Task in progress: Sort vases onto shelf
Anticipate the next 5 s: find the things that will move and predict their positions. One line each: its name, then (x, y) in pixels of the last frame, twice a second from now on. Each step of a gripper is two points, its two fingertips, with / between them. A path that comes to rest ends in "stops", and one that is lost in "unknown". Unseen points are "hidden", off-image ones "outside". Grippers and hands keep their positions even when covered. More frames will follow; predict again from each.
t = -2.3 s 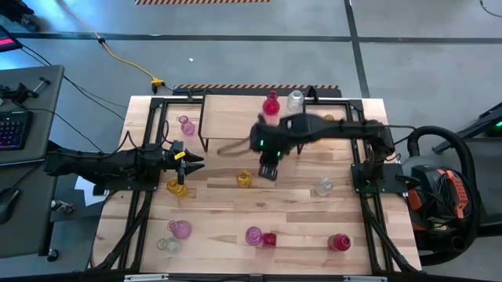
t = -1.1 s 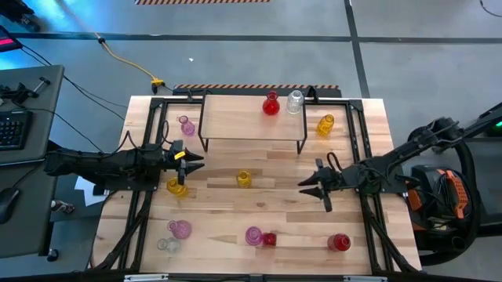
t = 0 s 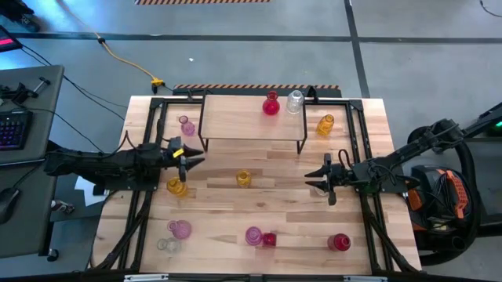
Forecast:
robot's left gripper: (204, 153)/(205, 159) (203, 143)/(205, 149) (214, 137)/(217, 143) (235, 151)/(237, 157) (239, 169)/(241, 176) (243, 176)/(243, 184) (243, 175)/(242, 183) (244, 175)/(242, 183) (245, 176)/(244, 183) (244, 178)/(244, 181) (244, 178)/(244, 179)

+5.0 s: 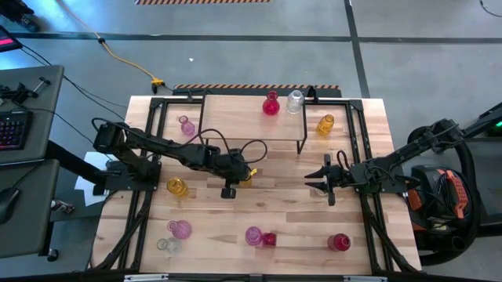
yellow glass vase: (245, 179) (244, 179) (242, 179) (242, 175) (241, 165) (240, 139) (244, 111) (246, 102) stops
robot's left gripper: (244, 178)/(244, 179) (243, 176)/(243, 177) (242, 176)/(242, 177) (241, 172)/(241, 173) (240, 160)/(240, 161) (240, 134)/(240, 135) (242, 108)/(242, 109) (243, 96)/(243, 97) (245, 102)/(245, 103) stops

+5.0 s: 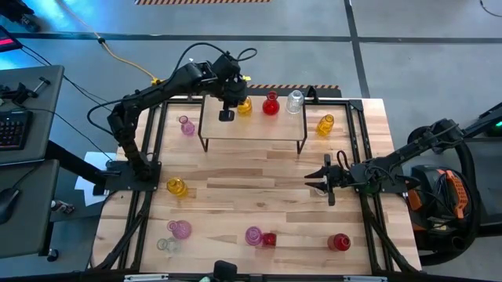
robot's left gripper: (243, 102)/(242, 104) (243, 100)/(242, 104) (244, 99)/(244, 103) (244, 99)/(244, 103) (244, 98)/(243, 103) (243, 95)/(242, 103) (242, 95)/(242, 103) (232, 114)/(231, 122) (213, 139)/(213, 146) (190, 131)/(191, 138) (181, 119)/(184, 125)

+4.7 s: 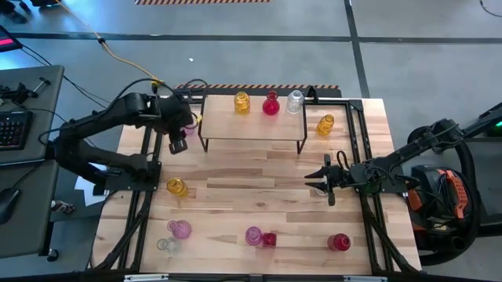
pink glass vase: (187, 126) (187, 126) (187, 126) (187, 126) (187, 126) (187, 126) (187, 126) (188, 127) (182, 128) (177, 122) (179, 111)
robot's left gripper: (183, 126)/(186, 133) (180, 118)/(183, 124) (179, 118)/(183, 123) (181, 118)/(185, 123) (183, 119)/(187, 124) (183, 121)/(187, 126) (185, 122)/(186, 124) (184, 122)/(184, 123) (178, 123)/(178, 124) (170, 120)/(171, 120) (171, 108)/(172, 109)

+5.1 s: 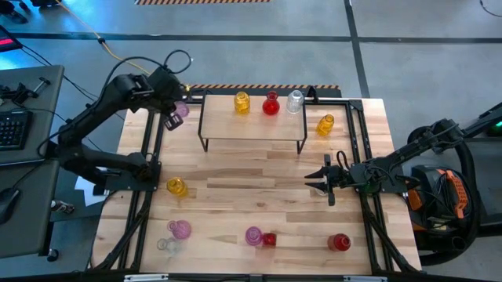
pink glass vase: (180, 108) (193, 99) (200, 101) (208, 103) (215, 105) stops
robot's left gripper: (173, 105)/(174, 106) (187, 95)/(188, 96) (200, 94)/(200, 95) (207, 98)/(207, 99) (211, 100)/(211, 100) (212, 99)/(212, 100) stops

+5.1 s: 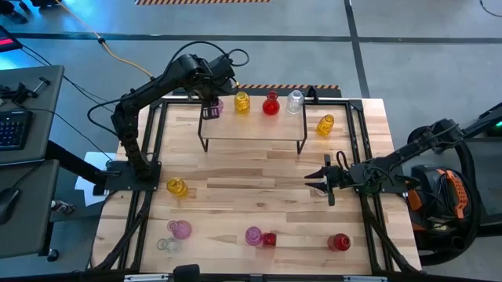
robot's left gripper: (212, 96)/(213, 101) (209, 94)/(210, 99) (198, 97)/(200, 103) (177, 129)/(178, 134) (186, 145)/(188, 150) (193, 144)/(194, 149) (201, 150)/(202, 155) (198, 153)/(199, 158) stops

